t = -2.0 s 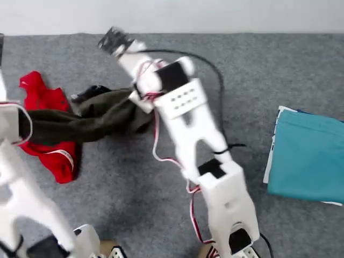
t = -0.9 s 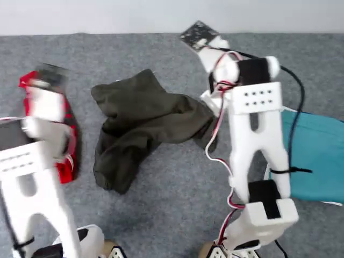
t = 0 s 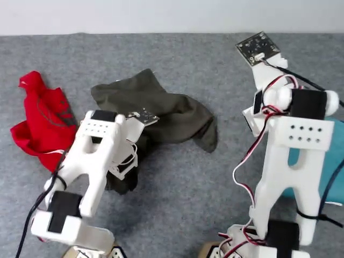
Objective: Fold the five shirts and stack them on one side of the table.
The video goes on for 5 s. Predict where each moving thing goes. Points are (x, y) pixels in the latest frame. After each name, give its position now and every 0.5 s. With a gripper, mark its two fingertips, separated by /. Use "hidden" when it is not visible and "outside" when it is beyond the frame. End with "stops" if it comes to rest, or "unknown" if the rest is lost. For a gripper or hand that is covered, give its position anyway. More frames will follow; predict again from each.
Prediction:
dark olive T-shirt: (144, 124) (144, 125) (144, 124) (142, 122) (135, 125) (126, 132) (117, 138) (112, 140) (112, 139) (109, 130) (113, 118)
left gripper: (123, 182)/(107, 170) (117, 178)/(110, 172) (114, 175)/(111, 172) (82, 163)/(79, 161) (61, 160)/(58, 159) (48, 161)/(44, 162) (34, 163)/(30, 164) (28, 164)/(25, 166) (28, 164)/(25, 166) (26, 140)/(24, 141) (12, 92)/(11, 94)
right gripper: (256, 130)/(273, 121) (257, 132)/(274, 123) (258, 132)/(275, 123) (252, 133)/(269, 124) (231, 142)/(247, 133) (200, 157)/(214, 147) (169, 172)/(181, 161) (159, 175)/(168, 167) (164, 171)/(167, 168) (188, 129)/(192, 126) (223, 91)/(227, 86)

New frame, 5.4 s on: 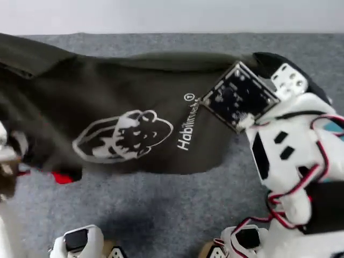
dark olive T-shirt: (116, 108) (126, 148) (132, 161) (148, 145) (153, 134) (152, 119) (152, 133) (149, 147) (148, 156) stops
left gripper: (0, 54)/(0, 56) (0, 94)/(0, 97) (0, 110)/(0, 113) (46, 38)/(39, 34) (81, 32)/(75, 29) (85, 18)/(80, 15) (89, 59)/(84, 56) (84, 103)/(80, 100) (80, 156)/(76, 153) (80, 177)/(73, 172) (82, 177)/(72, 170)
right gripper: (250, 61)/(255, 55) (277, 102)/(285, 91) (293, 126)/(301, 116) (253, 102)/(257, 98) (232, 64)/(236, 61) (221, 45)/(226, 41) (210, 91)/(213, 88) (220, 122)/(223, 119) (229, 145)/(233, 143) (232, 149)/(240, 145) (231, 146)/(241, 140)

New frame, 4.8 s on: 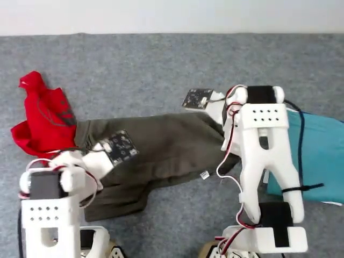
left gripper: (80, 183)/(71, 175) (86, 169)/(75, 162) (93, 155)/(78, 149) (99, 141)/(82, 135) (104, 141)/(91, 135) (103, 141)/(92, 135) (102, 133)/(91, 128) (104, 139)/(93, 134) (105, 141)/(94, 136) (105, 140)/(94, 135) (105, 138)/(94, 133)
right gripper: (233, 149)/(243, 144) (227, 141)/(238, 135) (220, 133)/(233, 126) (214, 125)/(228, 117) (219, 128)/(230, 123) (224, 114)/(232, 110) (219, 119)/(224, 116) (221, 122)/(225, 120) (237, 112)/(241, 111) (236, 107)/(240, 105) (234, 115)/(238, 113)

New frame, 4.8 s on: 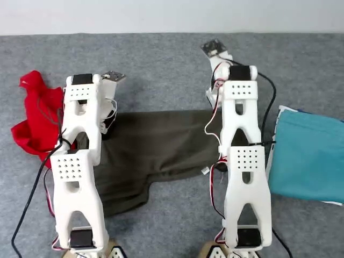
dark olive T-shirt: (153, 152) (153, 152) (153, 152) (153, 152) (153, 152) (153, 152) (153, 152) (153, 152) (155, 149) (160, 144) (162, 141)
left gripper: (105, 138)/(94, 133) (105, 138)/(94, 133) (103, 134)/(92, 130) (96, 117)/(83, 113) (53, 128)/(41, 127) outside outside outside outside outside outside
right gripper: (217, 114)/(221, 112) (251, 115)/(255, 113) (243, 105)/(248, 103) (221, 97)/(225, 95) (207, 114)/(213, 110) (146, 158)/(155, 148) (118, 192)/(125, 179) (107, 209)/(112, 198) (107, 195)/(110, 191) (109, 168)/(112, 164) (131, 147)/(135, 143)

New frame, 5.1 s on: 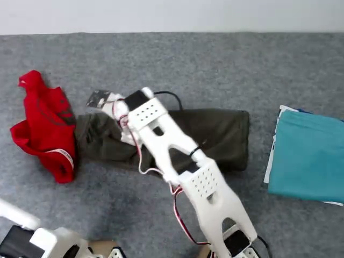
left gripper: outside outside outside outside outside outside outside (13, 164)/(3, 167) (23, 165)/(13, 167) (33, 167)/(23, 167) (33, 167)/(23, 167)
right gripper: (135, 143)/(140, 139) (119, 147)/(124, 143) (134, 142)/(138, 139) (111, 155)/(114, 152) (131, 137)/(134, 134) (124, 144)/(127, 140) (150, 125)/(155, 121) (195, 127)/(205, 122) (208, 130)/(222, 127) (220, 133)/(239, 131) (226, 140)/(230, 139)

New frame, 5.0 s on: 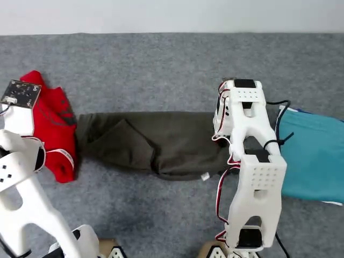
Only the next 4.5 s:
dark olive T-shirt: (163, 143) (182, 146) (181, 146) (172, 146) (161, 145) (150, 145) (150, 146) (151, 147) stops
left gripper: (33, 167)/(23, 167) (33, 167)/(23, 167) (33, 167)/(23, 167) (33, 167)/(23, 167) (33, 167)/(23, 167) (33, 167)/(23, 167) (30, 177)/(19, 178) (22, 187)/(12, 188) (12, 195)/(3, 198) (10, 196)/(1, 200)
right gripper: (226, 140)/(230, 139) (247, 137)/(252, 137) (223, 127)/(226, 125) (191, 126)/(195, 123) (157, 127)/(161, 123) (123, 129)/(128, 124) (143, 151)/(148, 146) (151, 151)/(155, 148) (151, 138)/(154, 135) (134, 154)/(138, 150)

